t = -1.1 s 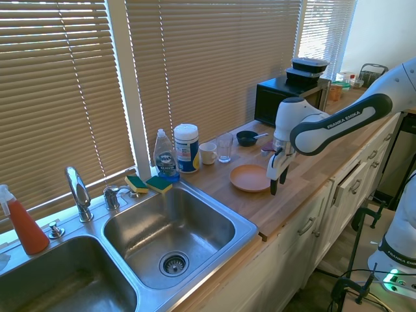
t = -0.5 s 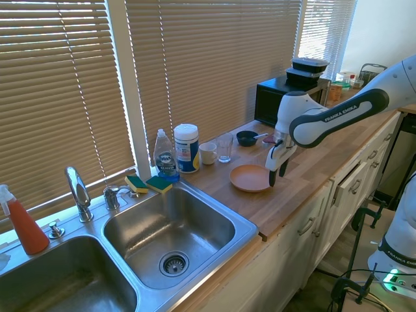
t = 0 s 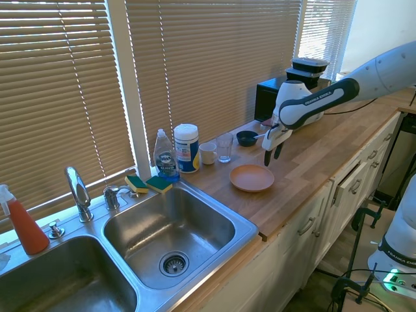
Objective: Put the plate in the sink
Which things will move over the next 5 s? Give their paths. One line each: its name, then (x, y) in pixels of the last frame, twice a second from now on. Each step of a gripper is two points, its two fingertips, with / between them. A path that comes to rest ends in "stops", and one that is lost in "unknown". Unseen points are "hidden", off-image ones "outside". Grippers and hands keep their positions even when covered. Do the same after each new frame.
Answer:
orange plate: (252, 178) (252, 178) (252, 178) (251, 179) (249, 182) (249, 183) (248, 180) (242, 176) (225, 184) (196, 205) (182, 224)
gripper: (273, 160)/(264, 167) (263, 164)/(256, 170) (260, 172)/(255, 178) (259, 174)/(254, 179) (257, 176)/(255, 178) (256, 176)/(255, 177) (254, 176)/(254, 176) (249, 167)/(249, 167) (240, 172)/(240, 172) (203, 192)/(203, 192) (186, 222)/(186, 222)

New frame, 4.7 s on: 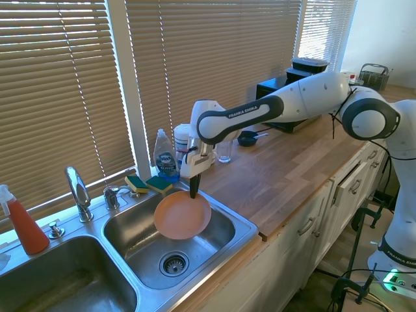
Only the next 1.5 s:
orange plate: (182, 215) (181, 232) (180, 248) (179, 261)
gripper: (191, 202)/(191, 202) (185, 231)/(185, 231) (183, 234)/(182, 235) (183, 218)/(178, 224)

